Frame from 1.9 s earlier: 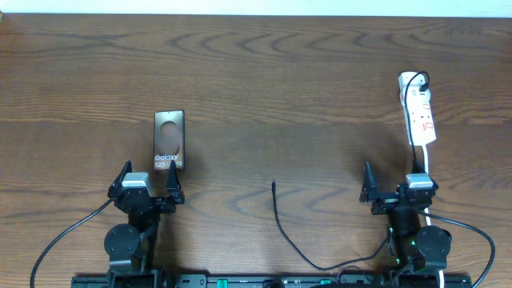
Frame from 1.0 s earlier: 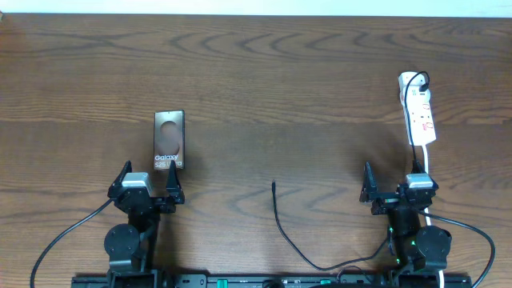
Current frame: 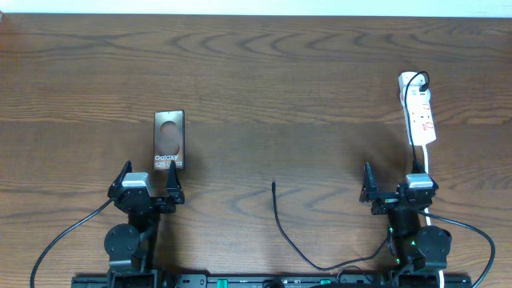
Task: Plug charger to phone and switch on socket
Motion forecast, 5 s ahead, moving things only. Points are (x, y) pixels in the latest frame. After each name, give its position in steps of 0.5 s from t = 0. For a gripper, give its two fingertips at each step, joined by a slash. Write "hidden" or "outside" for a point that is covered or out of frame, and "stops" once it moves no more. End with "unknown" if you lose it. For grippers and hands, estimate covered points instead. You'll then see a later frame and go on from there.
robot's left gripper: (134, 164)/(173, 163) (134, 164)/(173, 163) (134, 164)/(173, 163) (134, 164)/(173, 163) (134, 164)/(173, 163) (134, 163)/(173, 163) (135, 166)/(174, 165) (126, 141)/(168, 140) (122, 97)/(164, 93) (131, 101)/(170, 96) (129, 100)/(172, 95)

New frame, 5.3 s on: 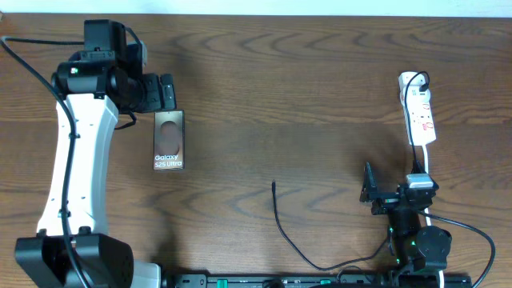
robot's left gripper: (130, 103)/(172, 98) (140, 121)/(179, 117) (147, 138)/(184, 136) (144, 130)/(182, 128) (146, 139)/(183, 137) (146, 133)/(183, 131) (149, 138)/(185, 135) stops

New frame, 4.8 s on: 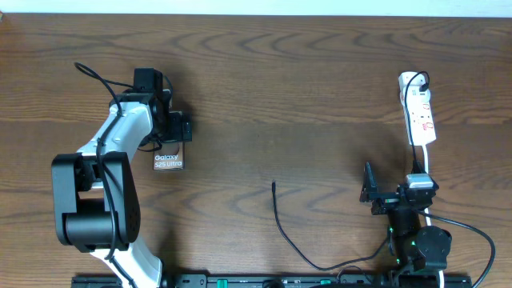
robot's left gripper: (150, 138)/(185, 135) (151, 142)/(186, 140) (151, 142)/(186, 139) (152, 142)/(186, 139) (151, 142)/(186, 139) (154, 143)/(183, 141) (155, 143)/(182, 141) (156, 143)/(181, 141) (156, 143)/(181, 141) (156, 143)/(181, 141) (149, 126)/(175, 123)

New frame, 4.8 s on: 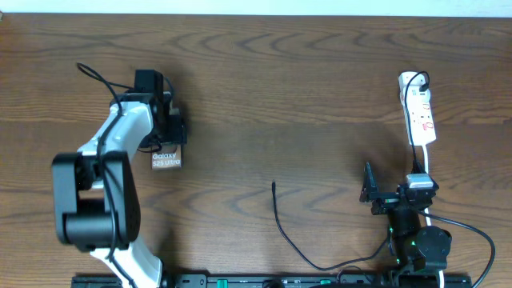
Galaxy smartphone: (166, 138) (165, 123) (173, 113) (194, 111) (205, 112) (202, 112) (199, 111) (191, 127) (185, 134) stops
robot's left gripper: (155, 139)/(180, 137) (142, 113)/(171, 110) (167, 121)/(190, 108) (204, 125)/(212, 98) (216, 125)/(214, 93) (215, 124)/(211, 92) (211, 124)/(207, 93) (193, 143)/(193, 114) (182, 147)/(182, 119) stops
robot's right gripper: (368, 164)/(411, 161) (368, 164)/(411, 161) (368, 164)/(411, 161) (368, 164)/(411, 161) (368, 164)/(411, 161) (368, 164)/(411, 161) (368, 164)/(411, 161) (363, 162)/(405, 156) (358, 136)/(394, 124) (318, 77)/(320, 79) (256, 105)/(261, 116)

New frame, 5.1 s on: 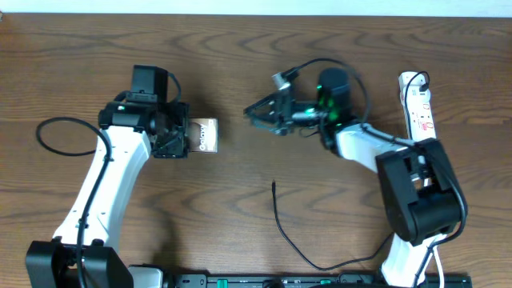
Galaxy smartphone: (186, 134) (205, 136) (218, 130) (217, 131) (217, 131) (217, 132) (217, 132) (217, 132) (217, 132) (217, 133) (222, 129)
robot's left gripper: (184, 147)/(186, 119) (200, 151)/(202, 122) (211, 142)/(209, 114) (211, 144)/(209, 116) (211, 145)/(209, 116) (211, 145)/(209, 116) (211, 145)/(210, 117) (211, 145)/(210, 116) (212, 146)/(211, 117) (212, 146)/(211, 117) (214, 149)/(213, 114)
robot's right gripper: (244, 114)/(249, 123) (228, 129)/(235, 129) (223, 130)/(232, 129) (219, 133)/(227, 134) (219, 133)/(226, 136) (218, 136)/(223, 137) (218, 136)/(223, 137) stops

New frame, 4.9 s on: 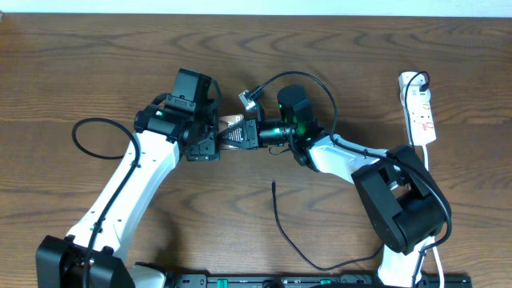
Galaxy smartphone: (218, 133) (238, 114) (258, 94) (237, 62) (229, 59) (229, 60) (223, 66) (221, 69) (220, 67) stops
robot's left gripper: (213, 148)/(213, 114) (218, 147)/(220, 109) (204, 111)/(214, 76) (193, 69)/(201, 37) (203, 56)/(207, 27) (204, 58)/(209, 29) (205, 58)/(211, 31) (206, 54)/(209, 35) (207, 49)/(208, 42) stops
robot's right gripper: (219, 138)/(219, 139) (232, 126)/(232, 126) (262, 98)/(262, 98) (243, 68)/(243, 69) (232, 68)/(231, 68) (231, 68)/(231, 69) (223, 75)/(223, 76) stops

